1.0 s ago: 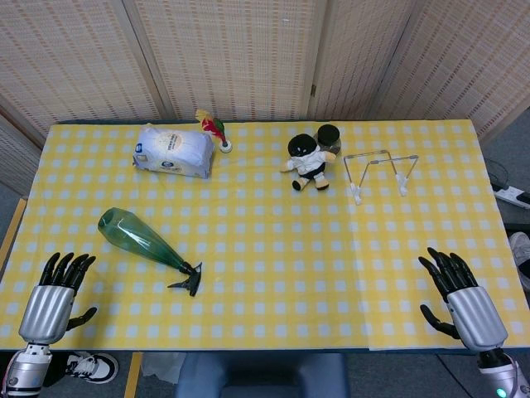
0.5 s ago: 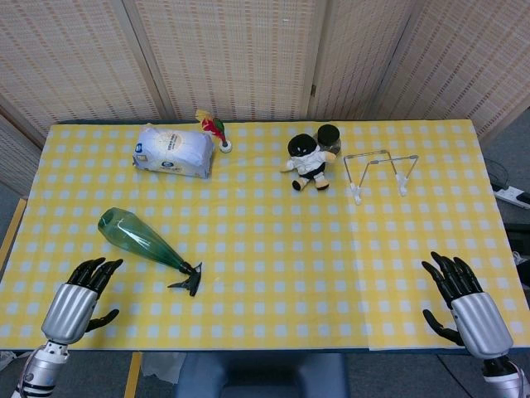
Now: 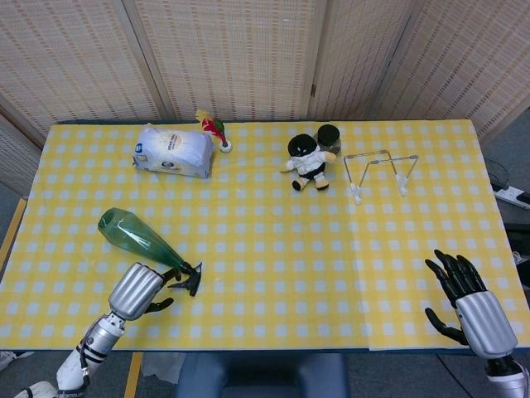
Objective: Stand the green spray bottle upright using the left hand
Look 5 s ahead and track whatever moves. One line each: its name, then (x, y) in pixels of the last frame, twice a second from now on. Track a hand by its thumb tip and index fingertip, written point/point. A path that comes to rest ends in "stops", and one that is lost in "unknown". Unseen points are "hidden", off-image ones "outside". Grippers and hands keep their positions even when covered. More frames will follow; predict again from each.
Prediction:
green spray bottle: (144, 243) (144, 243) (144, 243) (144, 243) (145, 243) (146, 241) (146, 238) (139, 231) (135, 216) (138, 222) (144, 226)
left robot hand: (173, 299)/(180, 277) (187, 277)/(196, 255) (177, 275)/(189, 251) (175, 274)/(187, 250) (181, 277)/(193, 252) (182, 274)/(192, 249) (173, 258)/(177, 238) (150, 238)/(149, 213) (111, 212)/(106, 182) (118, 221)/(116, 192) (128, 225)/(126, 197)
right robot hand: (426, 308)/(426, 260) (433, 299)/(437, 250) (437, 298)/(441, 249) (435, 296)/(438, 246) (435, 296)/(438, 246) (436, 297)/(439, 247) (434, 301)/(437, 251) (433, 302)/(435, 253) (437, 300)/(442, 250) stops

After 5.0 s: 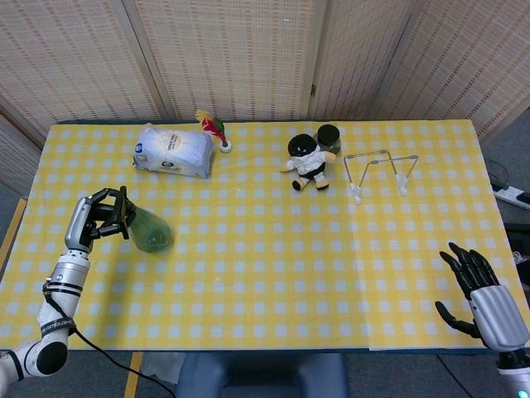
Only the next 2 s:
left robot hand: (128, 225)/(126, 197) (132, 216)/(128, 197) (141, 221)/(128, 183) (141, 225)/(127, 182) (133, 237)/(115, 192)

